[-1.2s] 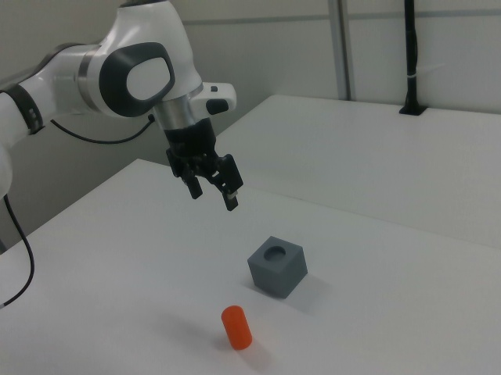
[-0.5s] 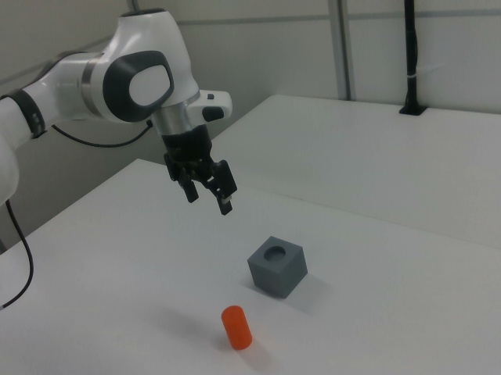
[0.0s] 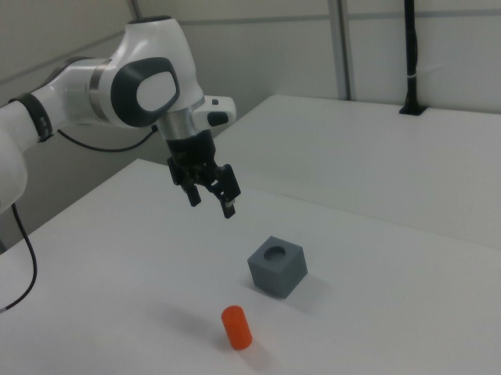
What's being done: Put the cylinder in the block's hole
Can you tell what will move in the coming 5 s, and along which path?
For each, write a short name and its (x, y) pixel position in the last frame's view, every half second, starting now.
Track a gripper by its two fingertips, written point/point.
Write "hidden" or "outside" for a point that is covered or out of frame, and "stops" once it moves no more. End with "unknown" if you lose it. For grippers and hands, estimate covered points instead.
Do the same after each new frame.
orange cylinder: (236, 327) (236, 327) (236, 327) (236, 327) (240, 317) (249, 292) (259, 267) (265, 250) (268, 246) stops
gripper: (230, 215)/(199, 205) (239, 240)/(208, 229) (239, 284)/(206, 274) (244, 312)/(210, 304) (241, 328)/(220, 323) (251, 311)/(231, 307) (261, 256)/(241, 253) (276, 250)/(257, 246) (276, 246)/(258, 241) (272, 250)/(254, 245) (277, 244)/(247, 236)

